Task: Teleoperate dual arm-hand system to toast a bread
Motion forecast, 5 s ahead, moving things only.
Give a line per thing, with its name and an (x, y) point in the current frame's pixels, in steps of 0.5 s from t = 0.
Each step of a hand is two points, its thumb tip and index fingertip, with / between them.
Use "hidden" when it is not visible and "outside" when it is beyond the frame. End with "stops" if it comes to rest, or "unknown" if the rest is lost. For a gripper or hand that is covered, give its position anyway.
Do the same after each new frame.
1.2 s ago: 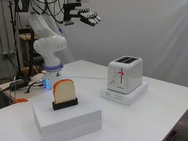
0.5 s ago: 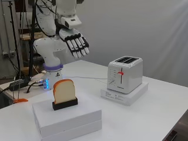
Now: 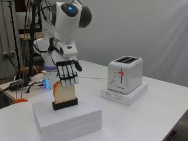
slice of bread: (64, 93) (70, 84) (76, 75) (92, 65) (125, 54) (130, 52) (130, 59) (130, 62) (130, 62) (129, 65) (129, 69)
red toaster lever: (120, 73) (120, 73) (120, 73) (120, 73) (120, 73) (120, 73) (120, 73) (120, 73) (120, 74) (120, 78) (119, 82)
five-fingered robot hand: (80, 70)/(77, 83) (81, 65)/(80, 72) (82, 60)/(83, 62) (93, 54)/(98, 53) (122, 45)/(130, 46) (128, 43)/(135, 44) (134, 45)/(142, 45) (129, 55)/(133, 59) (122, 66)/(125, 78) (121, 76)/(124, 91) (122, 69)/(125, 80)

